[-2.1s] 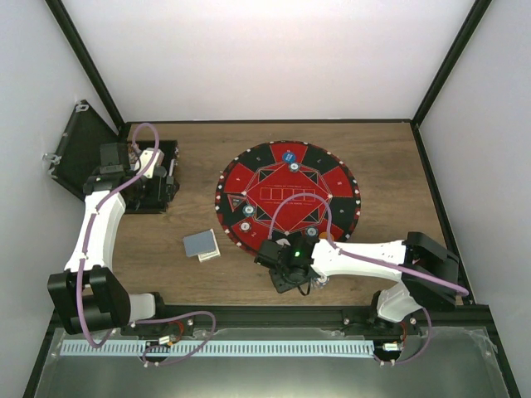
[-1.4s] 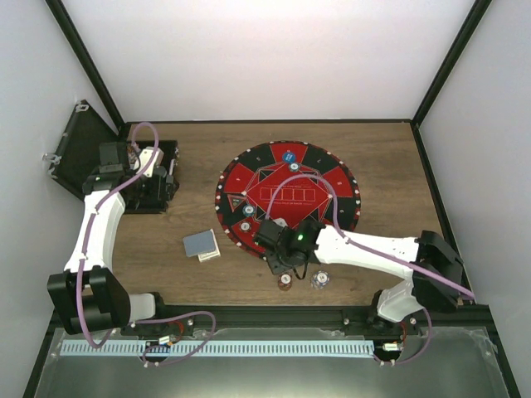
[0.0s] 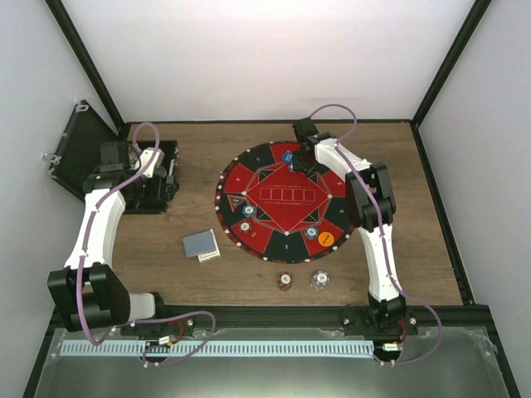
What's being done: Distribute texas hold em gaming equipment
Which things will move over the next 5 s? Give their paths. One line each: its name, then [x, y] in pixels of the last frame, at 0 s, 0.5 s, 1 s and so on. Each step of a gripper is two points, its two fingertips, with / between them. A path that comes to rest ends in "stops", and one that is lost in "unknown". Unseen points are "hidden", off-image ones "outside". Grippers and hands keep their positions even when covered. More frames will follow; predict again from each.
robot's right gripper: [301, 167]/[312, 166] [300, 164]/[316, 164] [300, 157]/[319, 157] [268, 259]/[296, 249] [272, 288]/[295, 278] [276, 284]/[294, 277] [280, 282]/[293, 277] [291, 259]/[304, 256] [304, 247]/[317, 245] [302, 248]/[321, 245] [280, 263]/[303, 255]

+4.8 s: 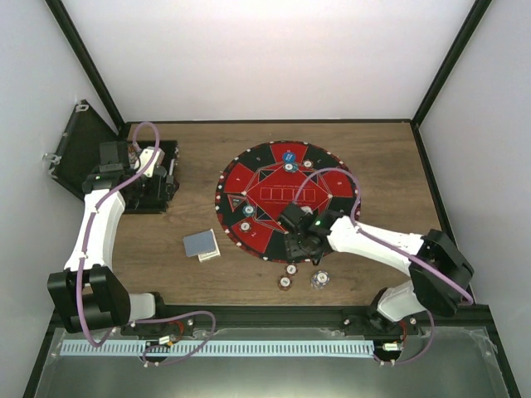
grey and white poker chip: [321, 278] [321, 278] [321, 278] [321, 278] [321, 278] hidden hidden hidden hidden hidden [261, 216]
robot's right gripper: [291, 248]/[313, 243] [275, 285]/[297, 274] [275, 285]/[297, 275] [293, 264]/[317, 260] [307, 273]/[332, 271] [312, 277]/[332, 276] [313, 276]/[328, 275] [295, 251]/[310, 250] [265, 216]/[278, 214] [256, 216]/[268, 213] [252, 217]/[271, 212]

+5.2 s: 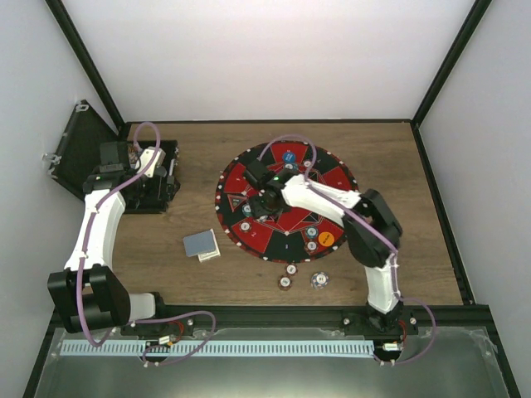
robot's right gripper: [257, 212]/[277, 207] [304, 250]/[330, 249] [311, 267]/[336, 269] [309, 278]/[334, 278] [311, 280]/[329, 280] [312, 280]/[326, 280] [307, 268]/[321, 268] [300, 195]/[314, 195] [301, 176]/[313, 176] [302, 173]/[313, 174] [299, 172]/[315, 173]

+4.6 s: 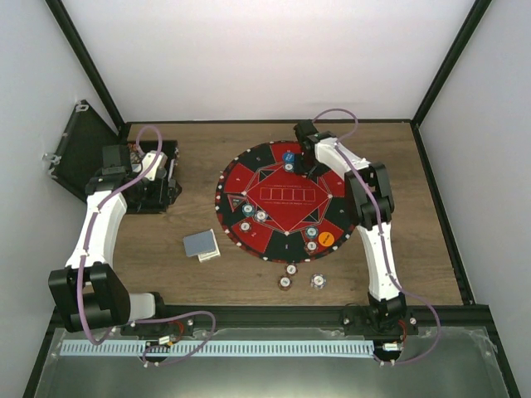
robot's right gripper: [301, 172]/[313, 173] [299, 172]/[317, 172] [292, 191]/[317, 190] [300, 240]/[327, 239] [298, 255]/[326, 253] [296, 268]/[325, 264] [301, 279]/[330, 275] [309, 285]/[334, 282] [307, 283]/[328, 281] [309, 282]/[325, 281] [310, 279]/[324, 278]

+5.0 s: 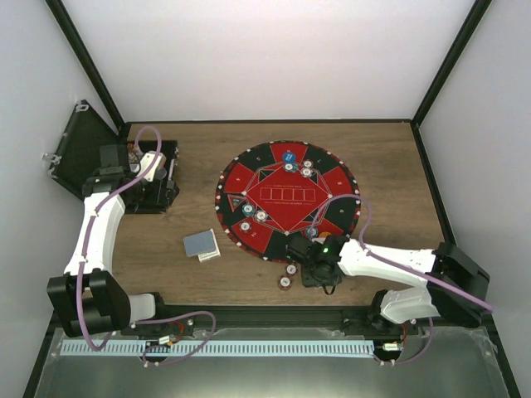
robot's left gripper: [150, 182]/[178, 191] [149, 183]/[178, 192] [154, 191]/[179, 205] [168, 215]/[184, 238] [176, 227]/[187, 255] [183, 228]/[192, 257] [186, 229]/[193, 258] [186, 233]/[193, 261] stops
robot's right gripper: [310, 278]/[323, 277] [313, 230]/[327, 231] [324, 222]/[336, 223] [319, 219]/[337, 221] [294, 199]/[324, 201] [264, 222]/[294, 221] [261, 228]/[290, 227] [260, 228]/[289, 227] [258, 231]/[286, 230] [258, 234]/[285, 233] [258, 237]/[283, 236]

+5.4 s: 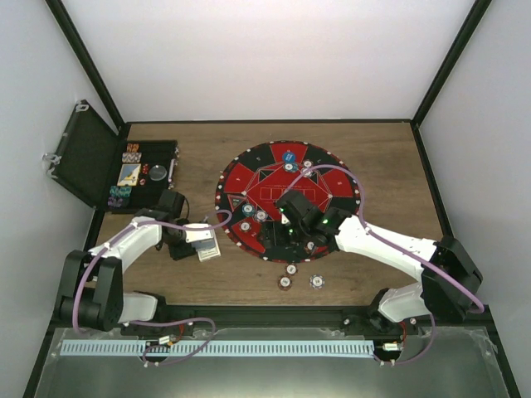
blue-backed card deck: [199, 240] [201, 239] [203, 236] [205, 234] [204, 235] [206, 236] [208, 237] [210, 241] [213, 245] stops
robot's left gripper: [190, 235]/[193, 253] [188, 236]/[192, 254] [189, 222]/[193, 242] [193, 227]/[196, 246] [194, 227]/[197, 246] [195, 228]/[198, 247] [197, 222]/[202, 250] [202, 220]/[208, 252] [206, 226]/[210, 255] [210, 233]/[212, 258] [211, 236]/[212, 259]
robot's right gripper: [257, 239]/[282, 238] [253, 240]/[277, 239] [231, 238]/[248, 240] [220, 235]/[232, 241] [213, 237]/[223, 244] [206, 236]/[215, 243] [204, 239]/[206, 241] [208, 244]/[210, 246] [209, 248]/[211, 250] [212, 251]/[213, 253] [212, 252]/[214, 254]

